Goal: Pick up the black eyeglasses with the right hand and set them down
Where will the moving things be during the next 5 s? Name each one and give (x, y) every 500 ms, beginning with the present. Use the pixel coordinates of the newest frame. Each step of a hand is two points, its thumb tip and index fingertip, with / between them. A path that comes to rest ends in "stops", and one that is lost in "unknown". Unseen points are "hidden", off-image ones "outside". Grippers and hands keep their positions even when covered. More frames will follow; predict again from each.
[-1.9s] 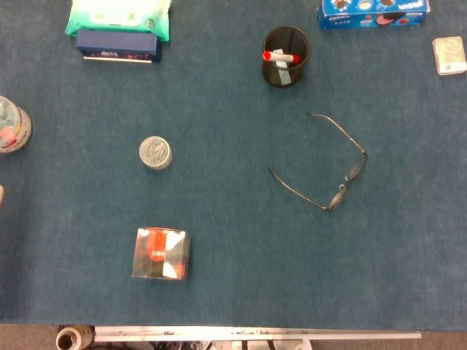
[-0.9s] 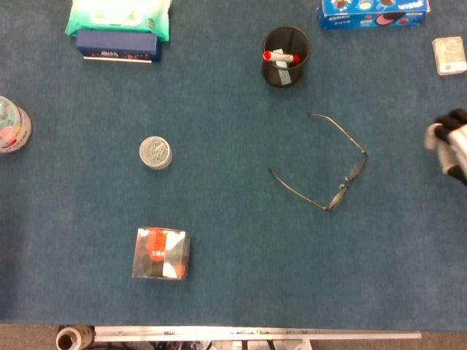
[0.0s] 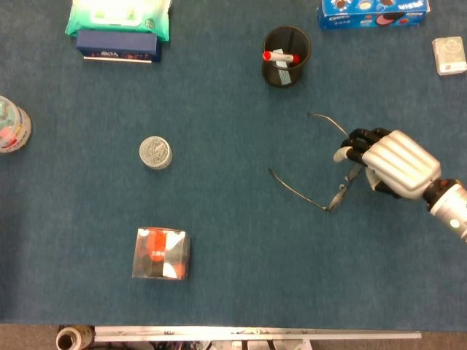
black eyeglasses: (332, 169) (332, 169) (332, 169) (336, 173) (351, 180) (362, 184) stops
right robot hand: (369, 169)/(336, 158) (356, 175)/(326, 168) (352, 183)/(322, 179) (357, 187)/(329, 184) (365, 190)/(340, 190) (370, 191)/(346, 193) (370, 193)/(347, 196) (369, 196)/(347, 200) (375, 183)/(350, 182) (355, 170)/(331, 166) (327, 169)/(305, 162)

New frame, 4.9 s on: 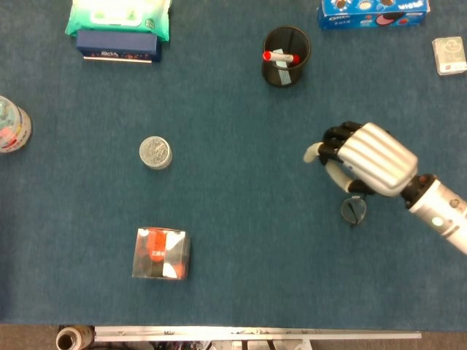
right robot hand: (328, 165)/(307, 160) (317, 194)/(294, 178) (325, 210)/(300, 192) (331, 220)/(306, 203) (341, 216)/(318, 199) (352, 209)/(330, 192) (362, 201)/(342, 184) (362, 191)/(344, 176) (360, 186)/(343, 171) stops

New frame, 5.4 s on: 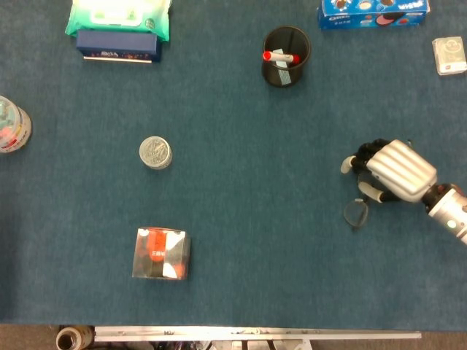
black eyeglasses: (372, 188) (369, 183) (369, 183) (369, 183) (369, 183) (368, 183) (365, 185) (362, 188) stops
right robot hand: (360, 185)/(344, 171) (360, 165)/(343, 149) (376, 139)/(359, 120) (415, 121)/(400, 100) (414, 125)/(400, 105) (399, 134)/(386, 113) (380, 147)/(366, 124) (362, 160)/(347, 139) (353, 170)/(338, 151) (353, 174)/(338, 154) (359, 177)/(343, 157)

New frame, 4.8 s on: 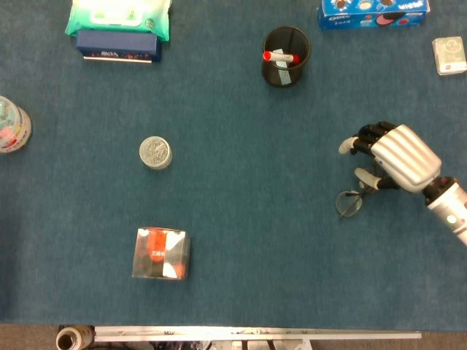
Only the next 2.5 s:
right robot hand: (358, 171)/(341, 152) (360, 184)/(344, 165) (358, 192)/(342, 173) (355, 195)/(340, 176) (366, 182)/(351, 161) (430, 156)/(420, 130)

